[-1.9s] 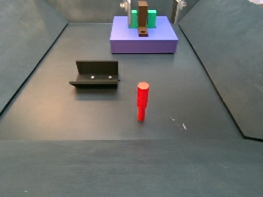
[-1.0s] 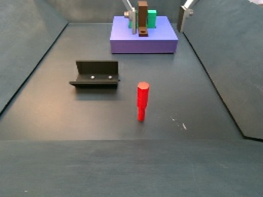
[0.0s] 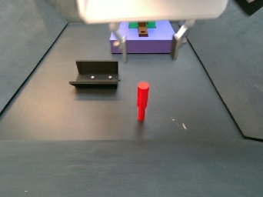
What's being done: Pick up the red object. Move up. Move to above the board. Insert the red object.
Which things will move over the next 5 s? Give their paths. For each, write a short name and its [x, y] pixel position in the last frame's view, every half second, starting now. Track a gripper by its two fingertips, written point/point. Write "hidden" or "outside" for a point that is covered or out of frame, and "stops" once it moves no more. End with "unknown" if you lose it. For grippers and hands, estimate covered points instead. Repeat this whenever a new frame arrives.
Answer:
red hexagonal peg: [142, 100] [142, 100] [142, 100] [143, 100] [144, 101] [144, 100] [144, 97] [147, 79] [148, 43] [150, 8] hidden
gripper: [125, 60]/[170, 58] [114, 82]/[157, 79] [120, 93]/[161, 90] [129, 98]/[154, 97] [134, 98]/[152, 97] [134, 97]/[152, 96] [135, 95]/[153, 95] [135, 76]/[154, 75] outside outside outside

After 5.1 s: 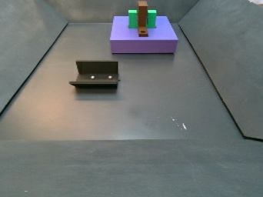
red hexagonal peg: hidden hidden hidden [144, 0] [143, 3] [144, 7] [143, 13] [143, 16] [145, 16] [145, 16] [144, 24]
gripper: outside outside outside outside outside outside [137, 8]/[148, 8] [137, 10]/[148, 11] [139, 10]/[150, 11] [139, 11]/[150, 12] [137, 18]/[147, 19]

